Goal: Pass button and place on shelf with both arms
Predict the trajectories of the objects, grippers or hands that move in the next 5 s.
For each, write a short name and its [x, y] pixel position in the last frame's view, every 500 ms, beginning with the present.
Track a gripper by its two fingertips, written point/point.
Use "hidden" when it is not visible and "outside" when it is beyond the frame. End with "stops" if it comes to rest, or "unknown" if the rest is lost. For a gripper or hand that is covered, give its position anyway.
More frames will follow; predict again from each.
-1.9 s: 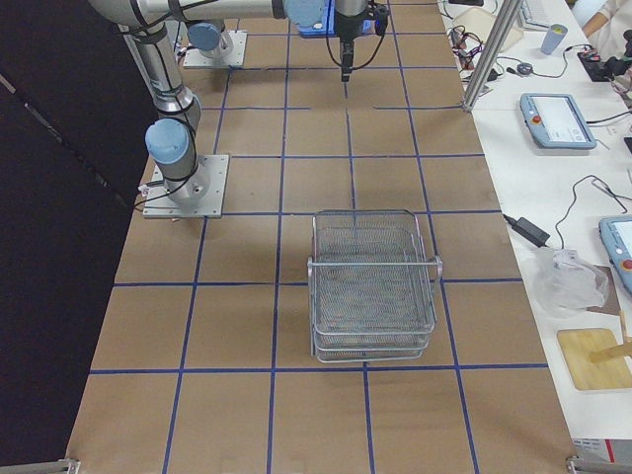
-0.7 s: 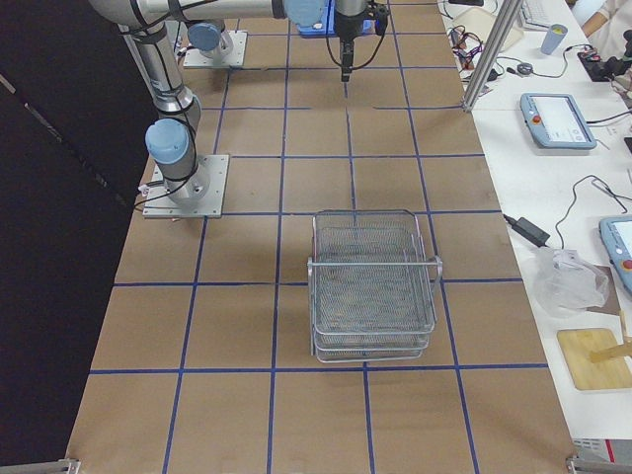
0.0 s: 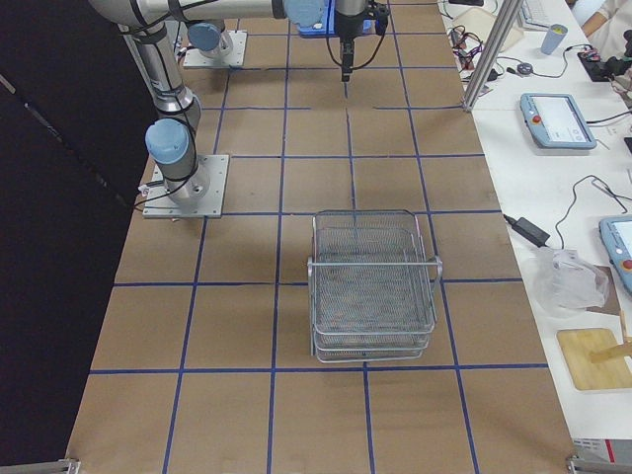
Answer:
robot's left gripper: outside outside outside outside outside outside outside [335, 3]/[353, 0] [334, 11]/[352, 9] [336, 14]/[354, 12] [336, 16]/[354, 14]

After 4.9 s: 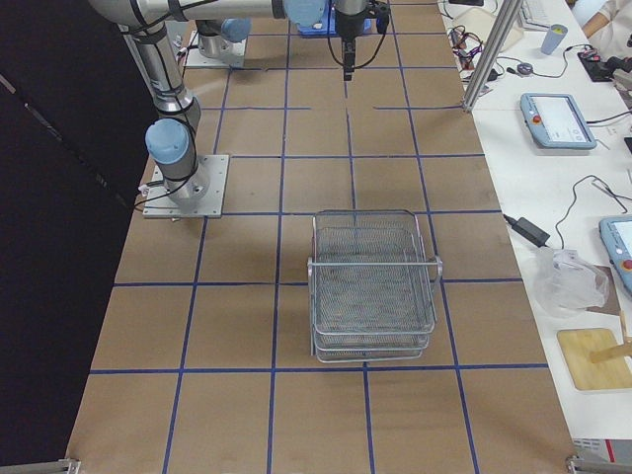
robot's left gripper: [336, 16]/[354, 13] [338, 18]/[351, 16] [340, 19]/[348, 18] [341, 16]/[349, 15] [350, 8]/[359, 7] [360, 11]/[370, 10] [355, 20]/[366, 20] [350, 33]/[362, 33] [348, 44]/[360, 43] [345, 47]/[357, 47] [343, 48]/[355, 47]
robot's right gripper: [346, 59]/[347, 80] [346, 60]/[347, 80] [346, 59]/[347, 80] [346, 59]/[347, 80] [346, 59]/[347, 80] [345, 59]/[348, 79] [341, 58]/[354, 78] [337, 57]/[361, 71] [333, 52]/[363, 56] [328, 50]/[357, 49] [333, 49]/[362, 49]

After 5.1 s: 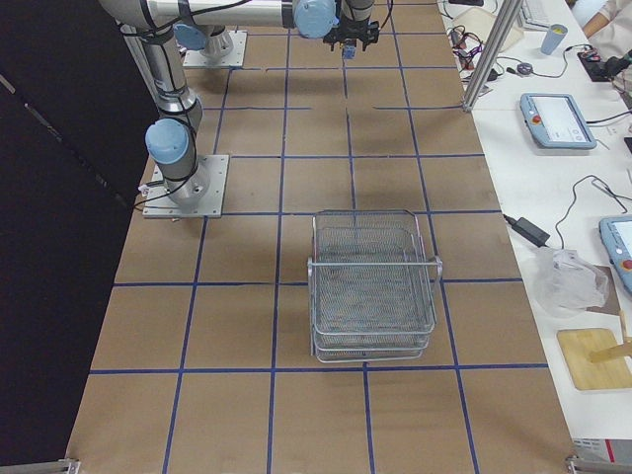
red and blue push button: [349, 50] [348, 49] [348, 48] [348, 47] [348, 45] [348, 44] [349, 48] [353, 77] [355, 138] [358, 199] [359, 224]
robot's left gripper: [343, 48]/[355, 47] [342, 48]/[354, 47] [342, 46]/[354, 46] [342, 45]/[354, 44] [341, 44]/[354, 43] [341, 44]/[354, 43] [334, 40]/[361, 37] [344, 34]/[370, 30] [351, 17]/[374, 15] outside outside
robot's right gripper: [333, 48]/[362, 49] [333, 47]/[362, 49] [333, 49]/[361, 51] [334, 49]/[358, 51] [340, 50]/[353, 51] [340, 49]/[353, 50] [341, 51]/[354, 51] [353, 82]/[366, 83] [363, 141]/[377, 143] [352, 207]/[367, 208] [351, 233]/[366, 234]

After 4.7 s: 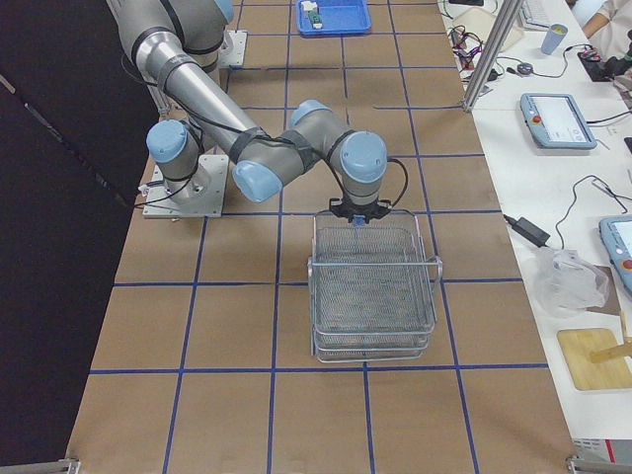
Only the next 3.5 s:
red and blue push button: [358, 218] [359, 226] [360, 234] [361, 242] stops
robot's right gripper: [351, 222]/[367, 222] [351, 233]/[366, 235] [343, 230]/[375, 237] [350, 203]/[383, 211] [353, 117]/[383, 128] [349, 65]/[370, 80] [356, 51]/[365, 70] [350, 57]/[354, 77]

